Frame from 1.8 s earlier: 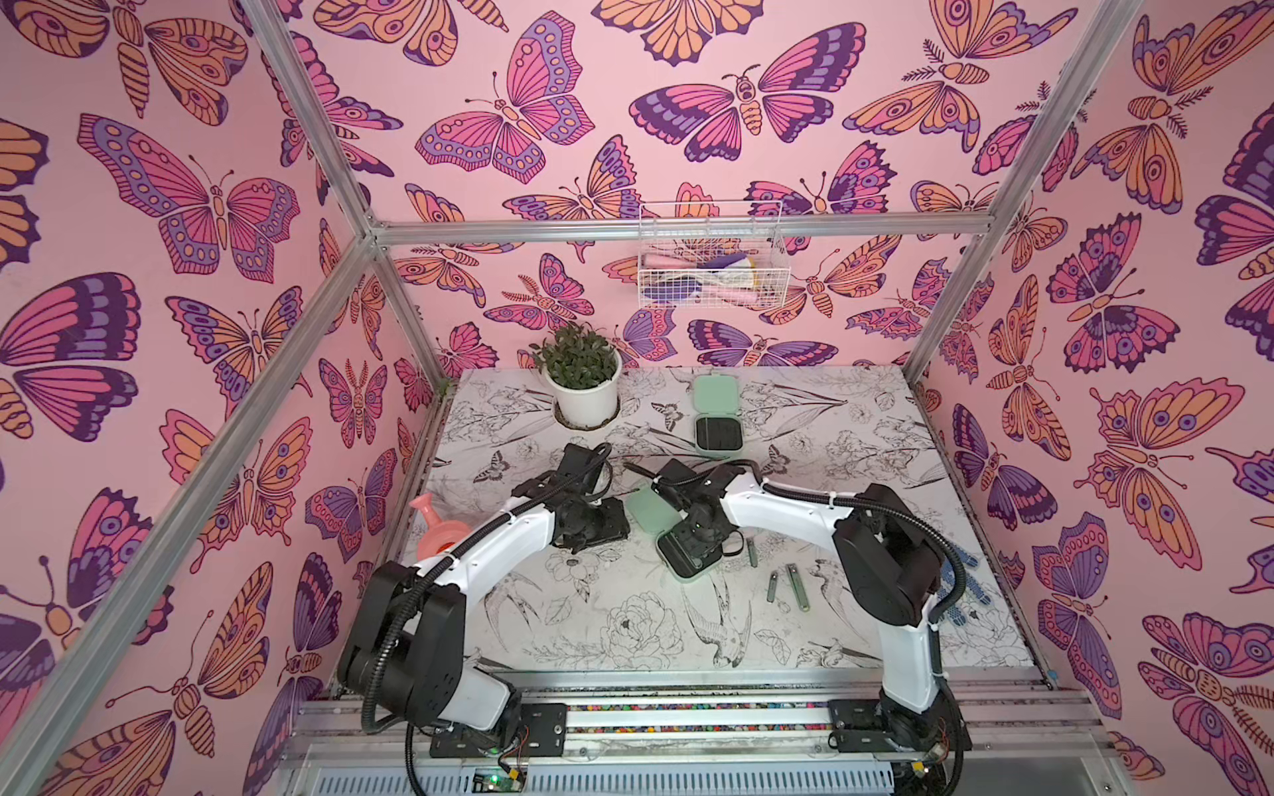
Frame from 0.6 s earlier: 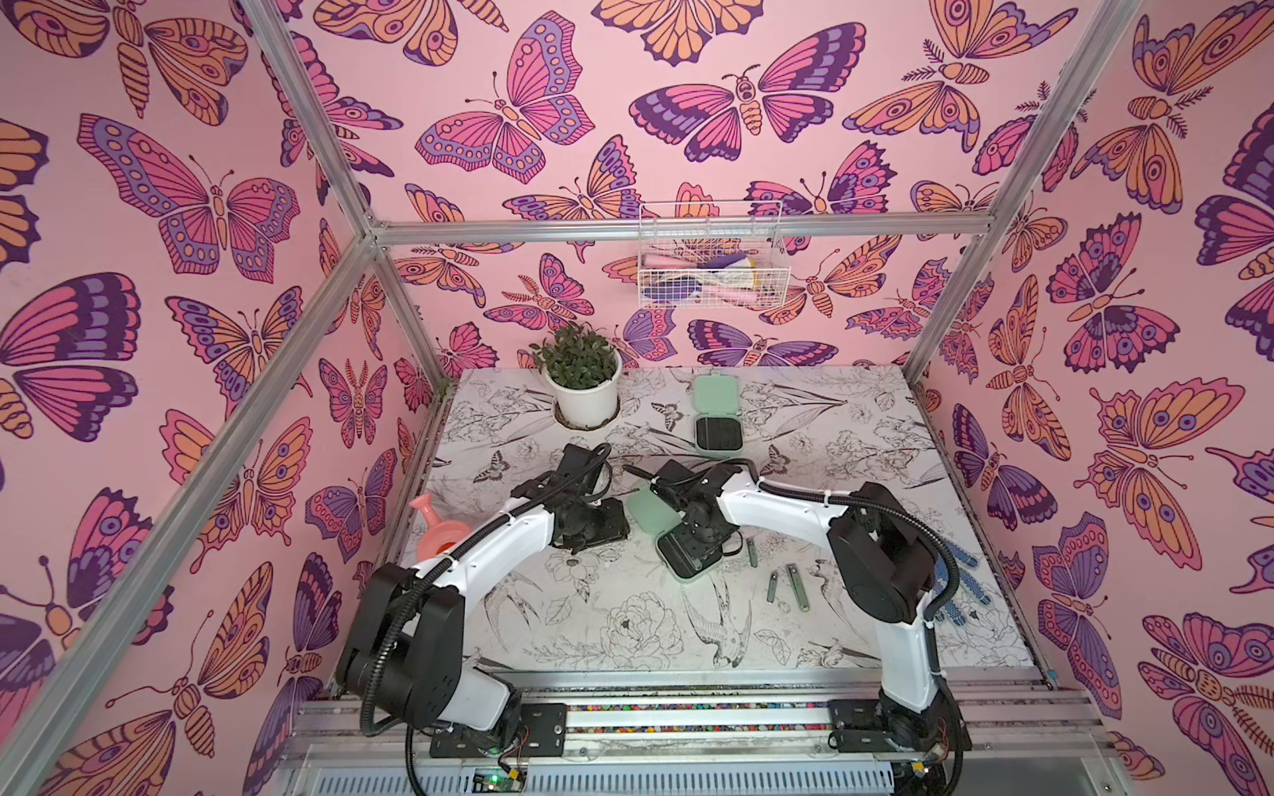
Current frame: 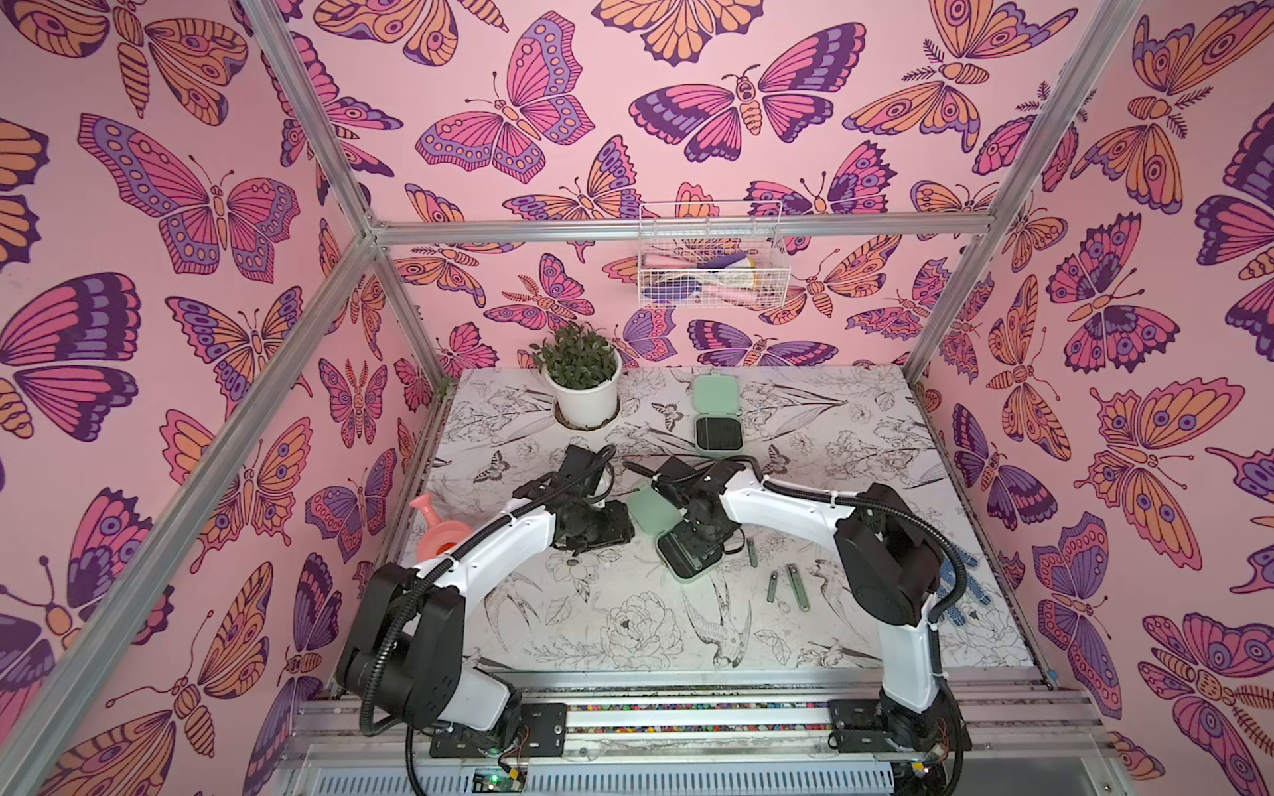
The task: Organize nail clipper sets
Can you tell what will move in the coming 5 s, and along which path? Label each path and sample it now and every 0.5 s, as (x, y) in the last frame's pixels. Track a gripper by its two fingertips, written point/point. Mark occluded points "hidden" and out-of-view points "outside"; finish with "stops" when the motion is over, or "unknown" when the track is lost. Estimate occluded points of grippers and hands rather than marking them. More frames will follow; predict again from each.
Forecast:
green manicure case with tools: (671, 533) (671, 533) (671, 533) (671, 533) (671, 533) (671, 533) (671, 533) (671, 533) (671, 533) (671, 533) (666, 508)
robot's left gripper: (607, 538)/(633, 532) (615, 543)/(640, 539) (614, 544)/(640, 540) (616, 545)/(642, 541) (616, 545)/(642, 541) (617, 546)/(643, 542) (614, 526)/(641, 516) (623, 502)/(650, 487) (624, 502)/(649, 487) (617, 501)/(644, 486) (610, 518)/(638, 504)
robot's right gripper: (700, 544)/(710, 538) (697, 532)/(703, 529) (695, 532)/(699, 530) (696, 535)/(699, 533) (698, 537)/(701, 535) (698, 537)/(702, 535) (711, 514)/(722, 512) (711, 568)/(729, 574) (712, 560)/(723, 565) (717, 555)/(724, 558) (719, 534)/(720, 534)

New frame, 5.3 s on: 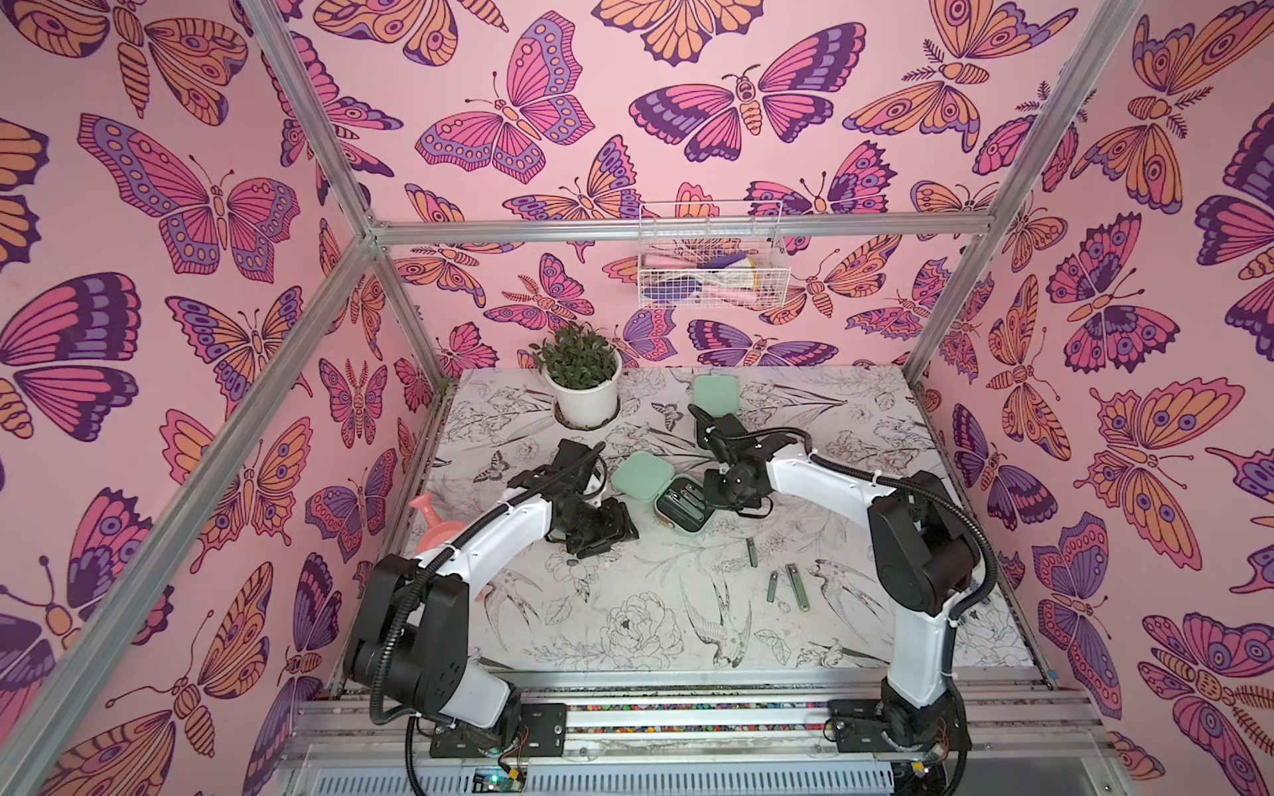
green manicure case with tools: (663, 492) (677, 504) (677, 510) (675, 511) (677, 511) (675, 511) (675, 511) (680, 511) (684, 513) (690, 513) (698, 515)
robot's left gripper: (611, 548)/(638, 536) (630, 539)/(654, 523) (628, 537)/(648, 516) (629, 518)/(648, 498) (632, 505)/(656, 483) (633, 509)/(661, 488) (636, 508)/(665, 491) (646, 512)/(676, 499) (645, 505)/(676, 494) (656, 503)/(688, 493) (683, 508)/(716, 501)
robot's right gripper: (717, 502)/(718, 502) (728, 506)/(729, 506) (728, 505)/(729, 505) (726, 512)/(726, 512) (730, 513)/(730, 513) (724, 506)/(725, 505) (723, 507)/(724, 507) (716, 505)/(730, 501) (713, 522)/(739, 526) (706, 526)/(729, 537) (721, 521)/(748, 539)

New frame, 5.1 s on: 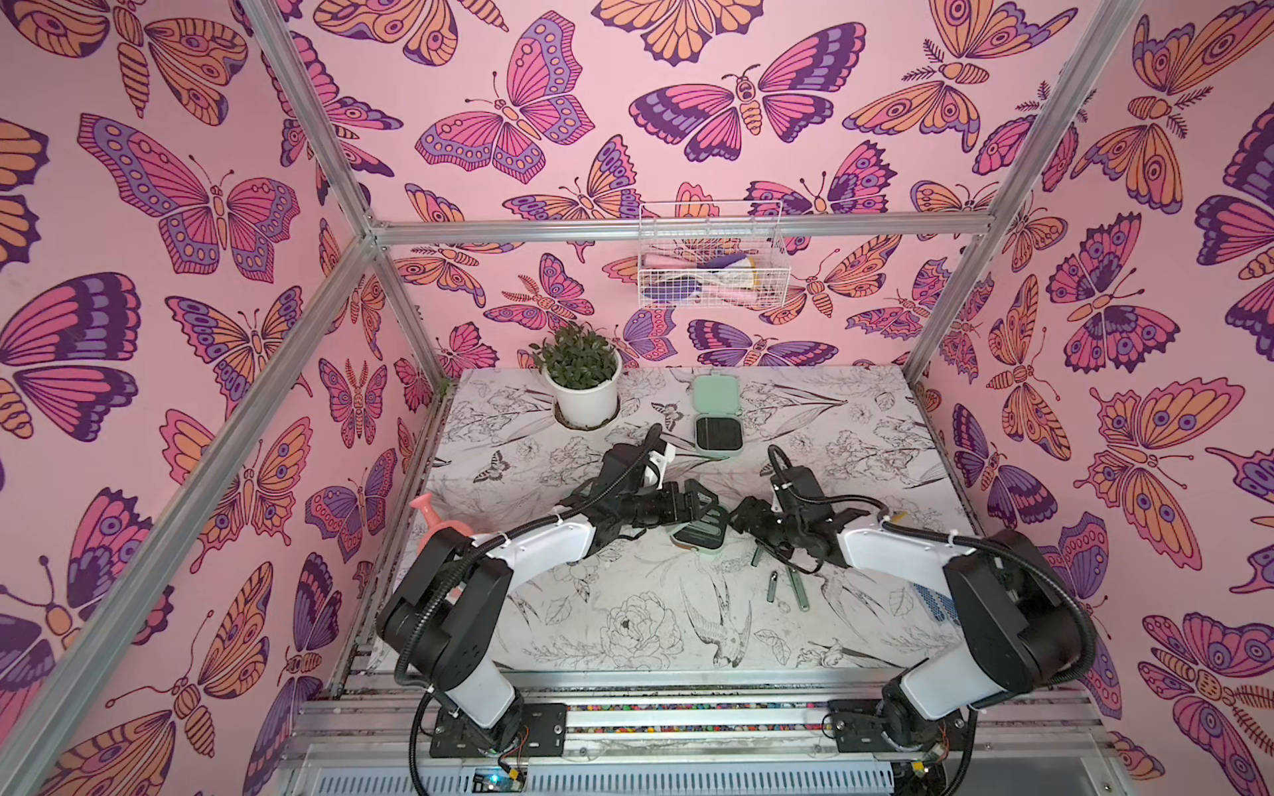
robot's left gripper: (685, 508)/(718, 501) (696, 523)/(730, 515) (683, 516)/(722, 509) (663, 514)/(709, 517) (662, 526)/(706, 530) stops
robot's right gripper: (727, 519)/(754, 538) (746, 499)/(769, 514) (737, 526)/(752, 536) (732, 519)/(747, 530) (726, 522)/(736, 529) (725, 524)/(734, 531) (721, 517)/(733, 525) (720, 525)/(732, 533) (724, 518)/(739, 525) (719, 526)/(732, 532) (719, 527)/(731, 532)

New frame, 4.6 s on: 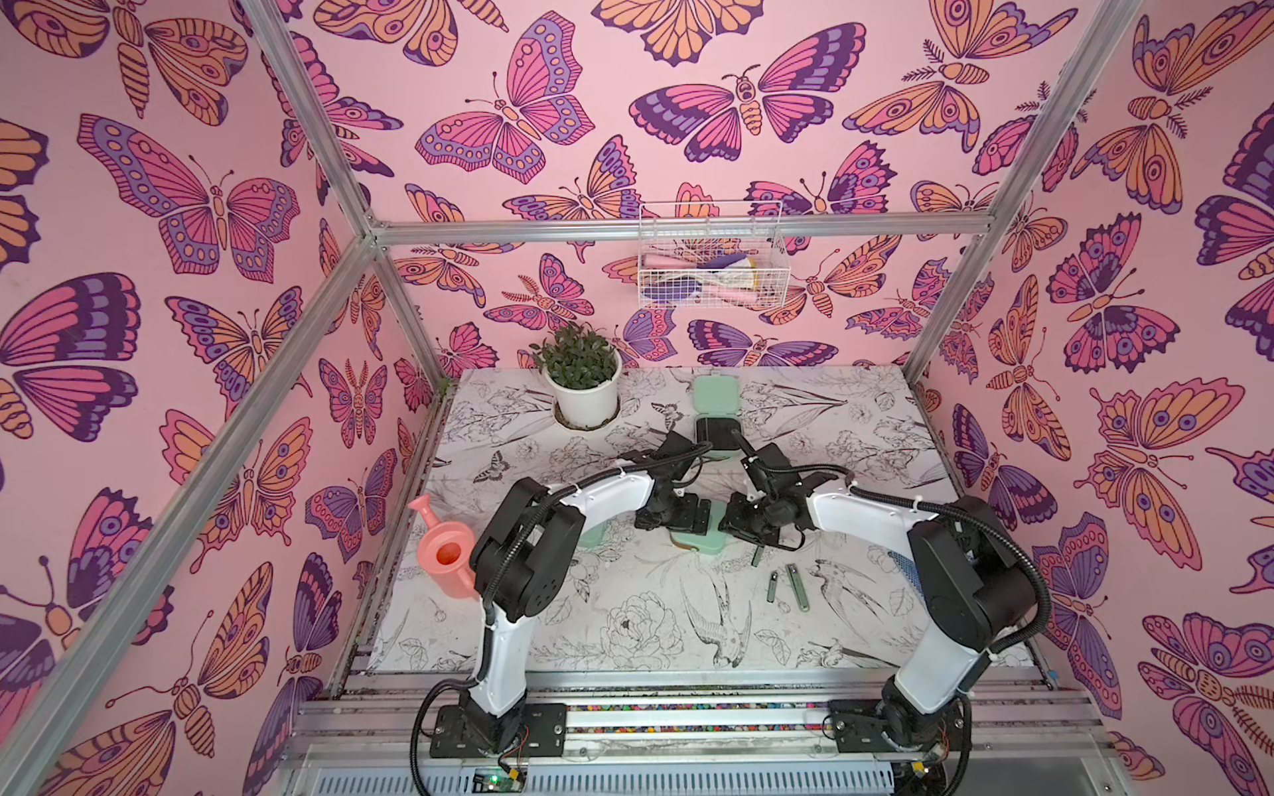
green manicure case with tools: (699, 525) (699, 525) (697, 525) (696, 525) (694, 525) (693, 524) (691, 523) (689, 523) (671, 523) (652, 524) (635, 525)
robot's left gripper: (662, 526)/(706, 530) (662, 526)/(705, 531) (662, 526)/(705, 531) (662, 526)/(705, 531) (662, 527)/(705, 531) (668, 531)/(703, 533) (668, 531)/(701, 531) (666, 532)/(698, 532) (649, 527)/(693, 529) (629, 468)/(681, 471) (617, 493)/(669, 495)
robot's right gripper: (719, 527)/(732, 533) (718, 526)/(730, 531) (715, 525)/(727, 531) (714, 525)/(728, 531) (711, 523)/(724, 528) (709, 522)/(722, 528) (708, 521)/(720, 527) (705, 518)/(716, 526) (691, 517)/(706, 526) (651, 525)/(665, 532) (668, 515)/(685, 522)

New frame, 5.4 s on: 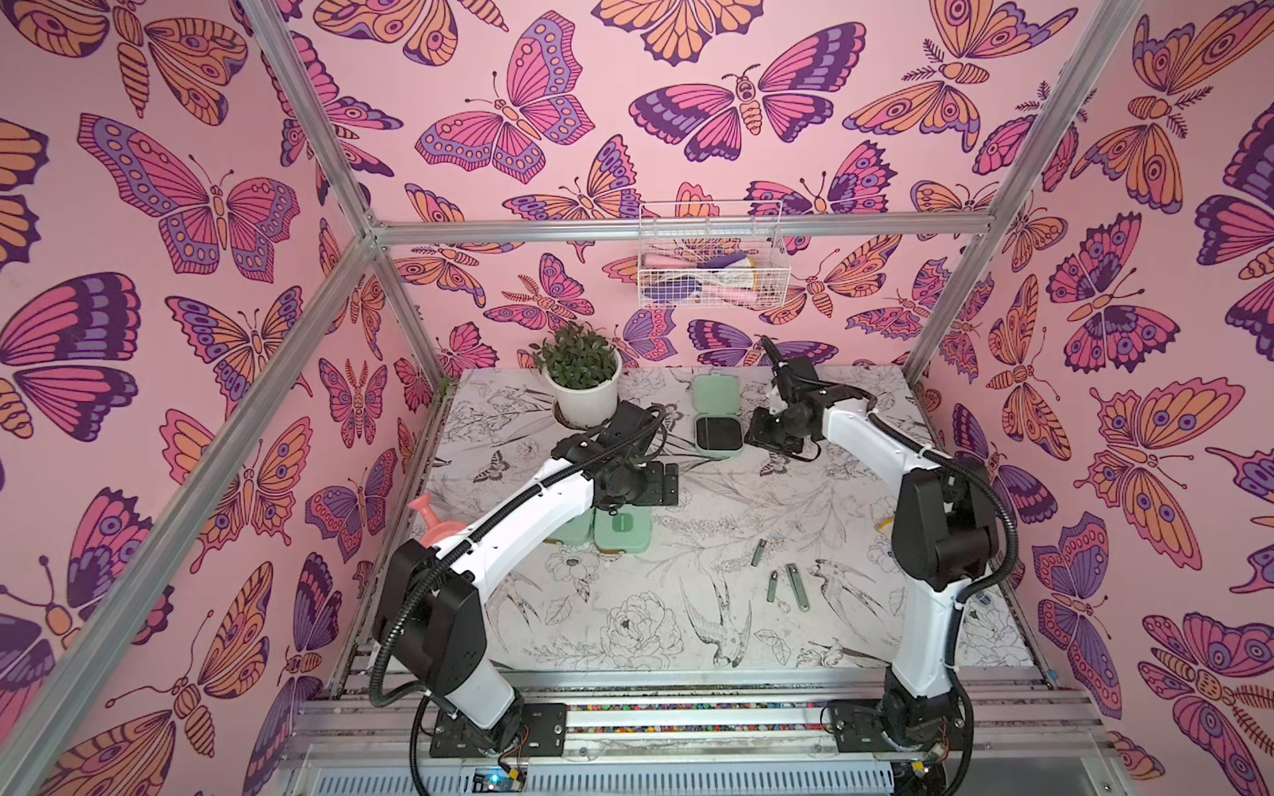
green case with black lining: (717, 414) (709, 406) (709, 406) (710, 406) (717, 418) (714, 479) (711, 529) stops
robot's left gripper: (626, 492)/(675, 491) (630, 487)/(678, 485) (632, 487)/(680, 485) (634, 488)/(682, 485) (636, 490)/(684, 488) (627, 506)/(675, 503) (619, 525)/(667, 522) stops
robot's right gripper: (744, 441)/(759, 445) (739, 447)/(752, 450) (729, 437)/(743, 442) (728, 432)/(736, 436) (733, 437)/(733, 437) (741, 518)/(742, 518) (744, 570)/(753, 570) (767, 545)/(787, 546) (795, 592)/(822, 591) (788, 590)/(806, 589) (791, 587)/(800, 587)

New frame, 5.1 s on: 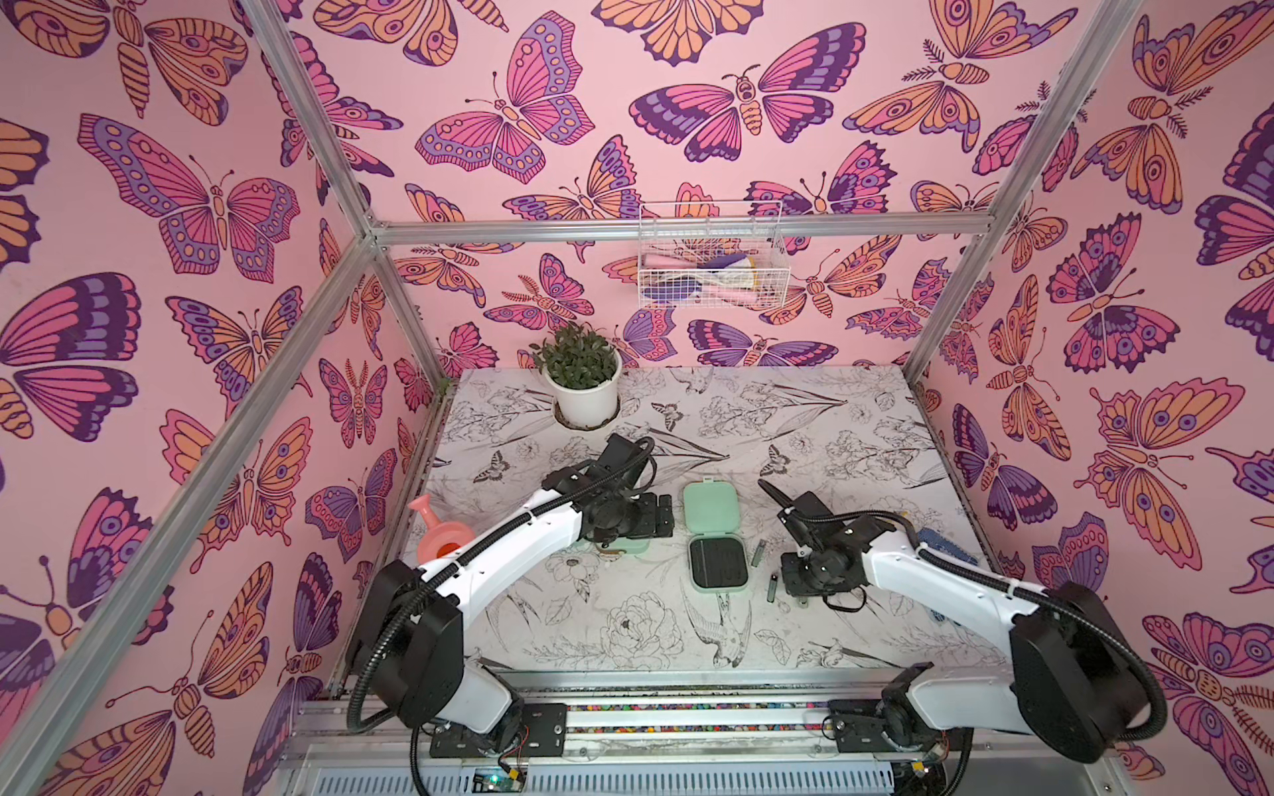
large green nail clipper: (800, 581) (750, 571) (719, 565) stops
robot's right gripper: (793, 584)/(802, 584) (740, 559)/(748, 558) (710, 561)/(718, 560) (708, 561)/(716, 560) (709, 562)/(717, 562) (709, 563)/(717, 563) (709, 563)/(717, 563) (710, 563)/(723, 562) (707, 554)/(714, 554) stops

